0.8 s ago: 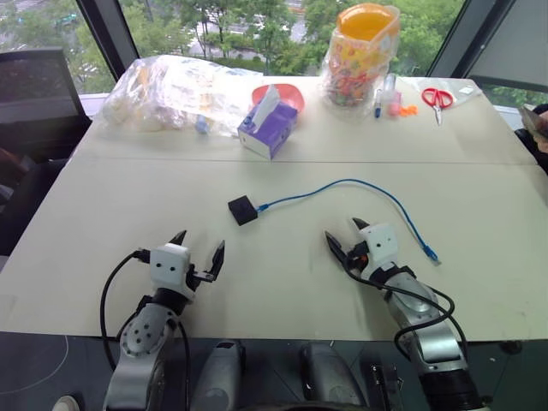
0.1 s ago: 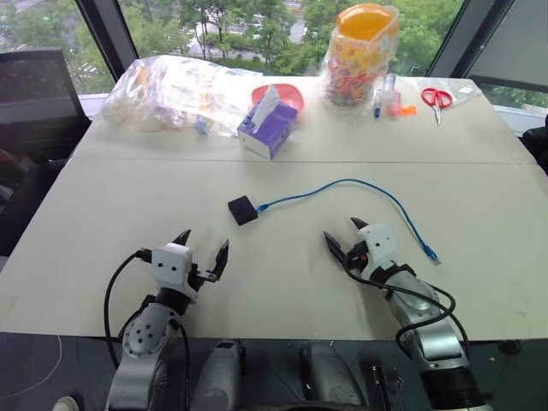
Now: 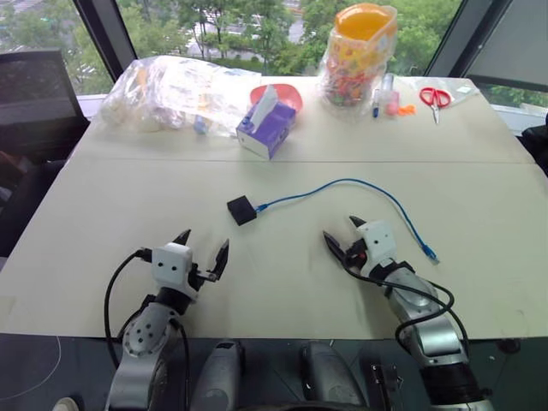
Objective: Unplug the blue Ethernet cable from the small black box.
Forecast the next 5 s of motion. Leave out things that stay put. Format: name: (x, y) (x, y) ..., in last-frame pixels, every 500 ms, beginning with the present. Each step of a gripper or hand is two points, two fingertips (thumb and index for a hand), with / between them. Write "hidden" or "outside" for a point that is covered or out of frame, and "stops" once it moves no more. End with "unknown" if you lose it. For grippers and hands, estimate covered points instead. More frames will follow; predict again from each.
small black box: (242, 210) (242, 210) (239, 211) (235, 212) (232, 212) (234, 211) (223, 183) (241, 158) (247, 151) (242, 160) (236, 173)
blue Ethernet cable: (363, 183) (363, 183) (360, 183) (356, 183) (353, 183) (355, 183) (347, 180) (353, 173) (356, 180) (353, 184) (349, 184)
left gripper: (191, 229)/(229, 238) (192, 222)/(229, 234) (184, 220)/(222, 231) (173, 219)/(213, 229) (163, 218)/(204, 226) (155, 221)/(198, 227) (133, 182)/(177, 195) (181, 144)/(214, 160) (220, 152)/(247, 170) (235, 148)/(260, 167) (234, 163)/(251, 179)
right gripper: (323, 230)/(348, 216) (305, 217)/(325, 197) (288, 217)/(295, 196) (271, 220)/(265, 199) (256, 222)/(238, 203) (249, 212)/(244, 207) (241, 185)/(237, 180) (256, 158)/(258, 153) (263, 152)/(265, 146) (258, 158)/(261, 153) (266, 181)/(269, 161)

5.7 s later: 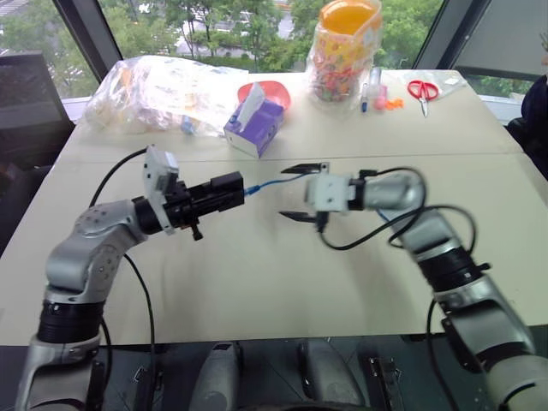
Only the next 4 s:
small black box: (227, 191) (225, 187) (226, 178) (228, 176) (226, 186) (227, 197) (238, 193) (247, 193) (246, 194)
blue Ethernet cable: (344, 185) (340, 188) (339, 191) (339, 195) (346, 197) (372, 194) (407, 188) (420, 187) (421, 186)
left gripper: (233, 184)/(238, 197) (230, 180)/(235, 192) (230, 172)/(235, 183) (231, 170)/(236, 181) (230, 181)/(235, 192) (231, 192)/(236, 203) (241, 188)/(247, 197) (249, 188)/(258, 196) (247, 188)/(257, 198)
right gripper: (277, 212)/(280, 172) (273, 211)/(269, 174) (258, 205)/(253, 173) (252, 195)/(250, 176) (261, 193)/(262, 184) (291, 190)/(291, 184) (323, 177)/(324, 173) (335, 172)/(340, 167) (334, 170)/(353, 160)
human hand: (546, 54)/(542, 61) (546, 53)/(539, 61) (546, 53)/(537, 60) (543, 55)/(530, 63) (540, 62)/(523, 69) (542, 65)/(528, 71) (546, 58)/(540, 66) outside outside

